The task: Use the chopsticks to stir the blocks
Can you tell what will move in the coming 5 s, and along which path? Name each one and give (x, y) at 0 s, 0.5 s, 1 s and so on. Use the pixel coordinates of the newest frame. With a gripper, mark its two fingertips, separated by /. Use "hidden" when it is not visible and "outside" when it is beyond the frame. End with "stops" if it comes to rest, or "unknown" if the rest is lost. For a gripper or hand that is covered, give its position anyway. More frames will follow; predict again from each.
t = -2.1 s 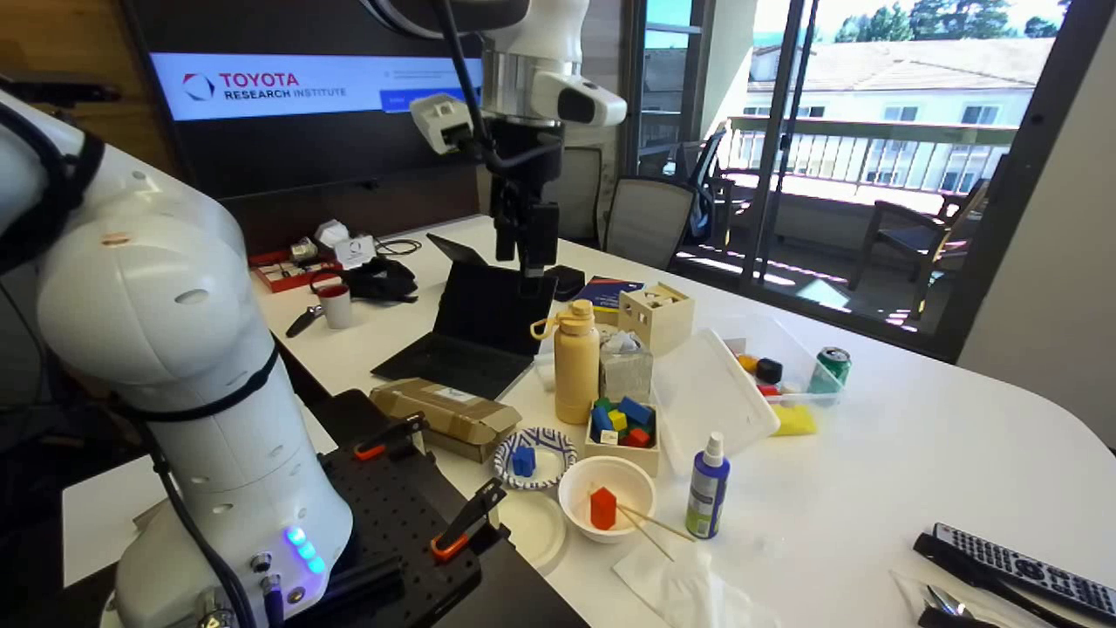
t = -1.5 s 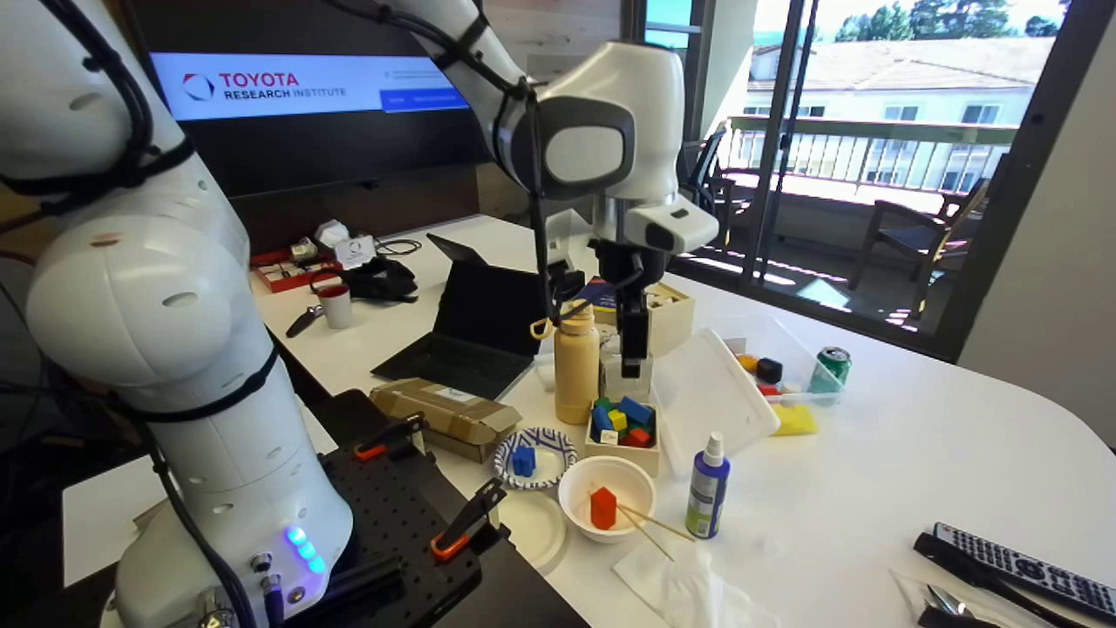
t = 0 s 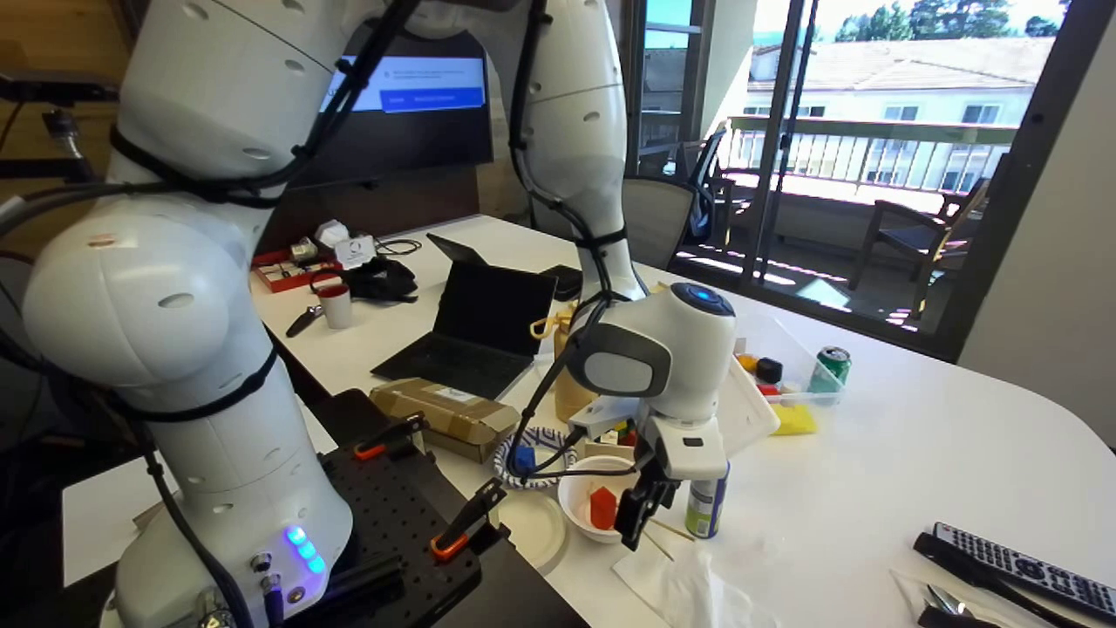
wooden chopsticks: (640, 522) (637, 523) (635, 522) (636, 512) (638, 502) (647, 478) (667, 436) (686, 394) (695, 385) stops
gripper: (633, 546)/(663, 506) (640, 558)/(669, 519) (644, 563)/(668, 529) (655, 554)/(662, 543) (673, 544)/(674, 541) (703, 484)/(704, 482) (705, 392)/(706, 389) (725, 370)/(725, 368) stops

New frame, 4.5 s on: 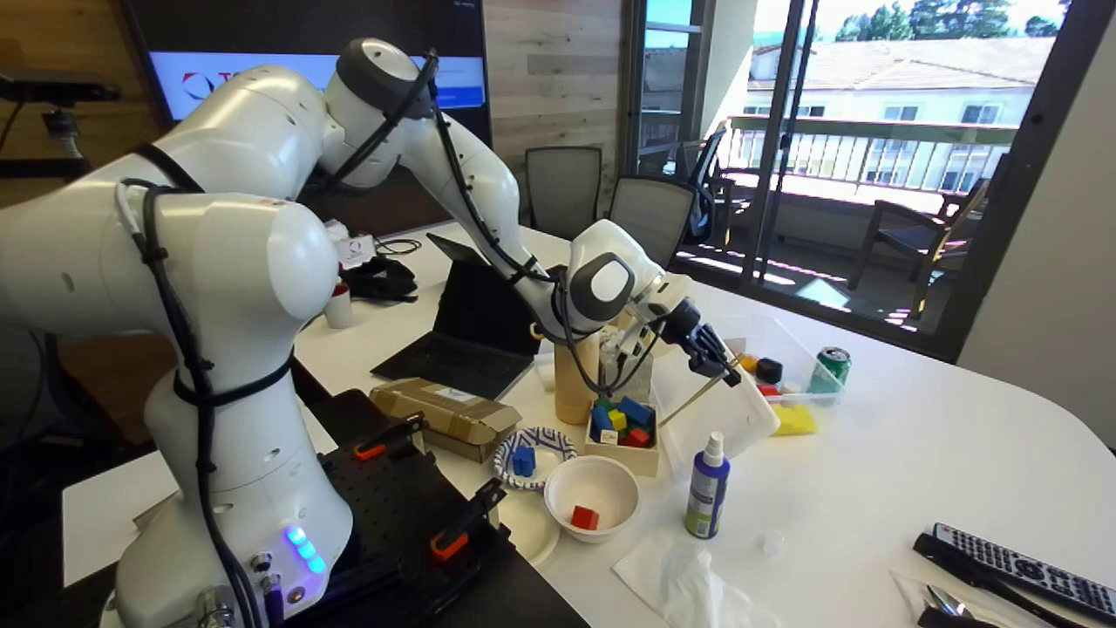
wooden chopsticks: (699, 392) (699, 389) (691, 382) (664, 398) (657, 404) (659, 407) (662, 409) (660, 406) (663, 400) (668, 404) (665, 414)
gripper: (737, 379)/(737, 377) (733, 374)/(733, 372) (722, 372)/(722, 370) (700, 386)/(700, 384) (684, 397)/(685, 395) (699, 388)/(699, 386) (705, 397)/(705, 395) (693, 396)/(694, 395) (693, 389)/(693, 387) (709, 398)/(709, 396) (700, 410)/(700, 409)

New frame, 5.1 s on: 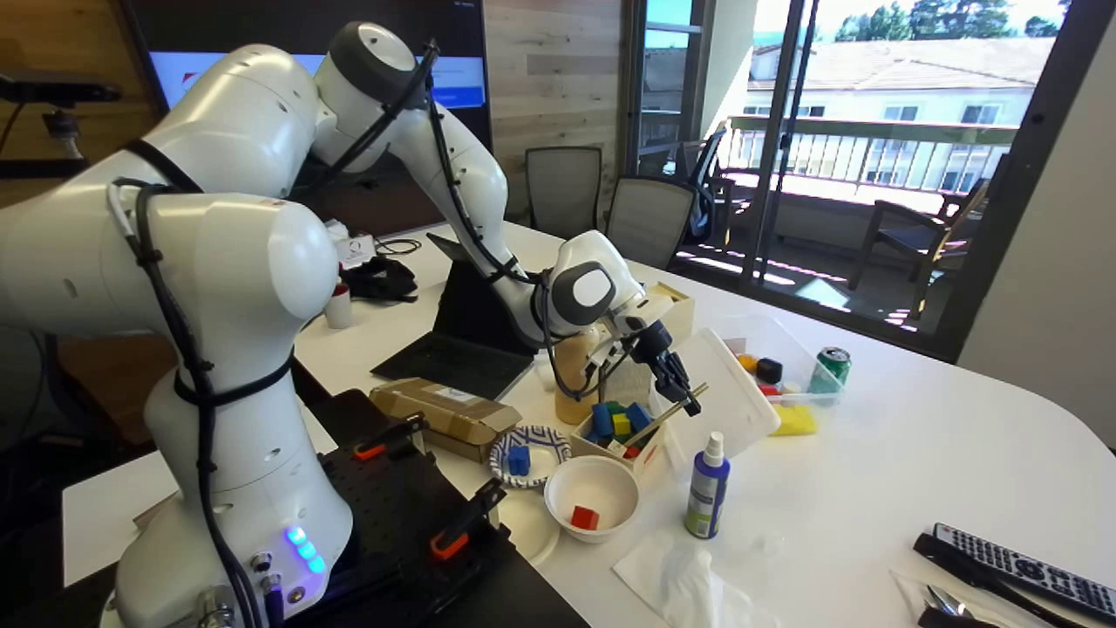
wooden chopsticks: (664, 415) (663, 407) (673, 408) (671, 414) (673, 414) (681, 413) (687, 406) (692, 390) (676, 426) (661, 460) (653, 478)
gripper: (697, 409)/(697, 408) (689, 399)/(689, 397) (709, 396)/(709, 394) (702, 407)/(702, 405) (702, 398)/(702, 396) (714, 403)/(713, 401) (723, 398)/(723, 396) (734, 386)/(734, 384) (714, 451)/(716, 448) (699, 472)/(701, 469) (694, 490)/(696, 487)

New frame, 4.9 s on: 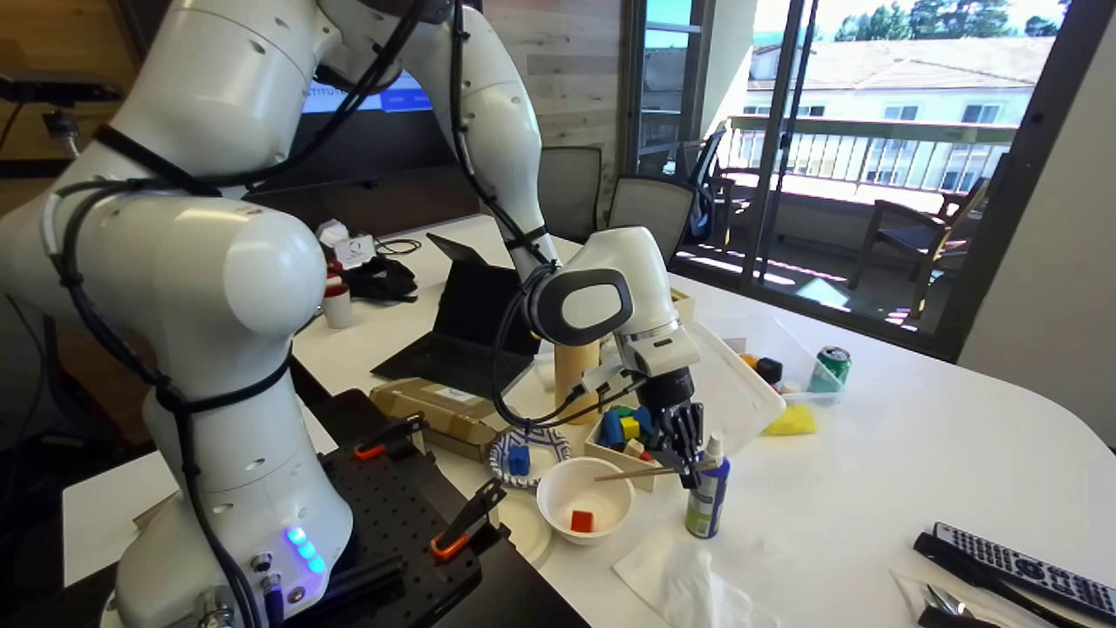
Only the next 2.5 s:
wooden chopsticks: (656, 473) (647, 492) (647, 497) (642, 498) (621, 509) (621, 509)
gripper: (694, 484)/(696, 482) (692, 502)/(693, 500) (692, 506)/(693, 504) (687, 506)/(689, 504) (680, 512)/(690, 492) (673, 504)/(688, 472)

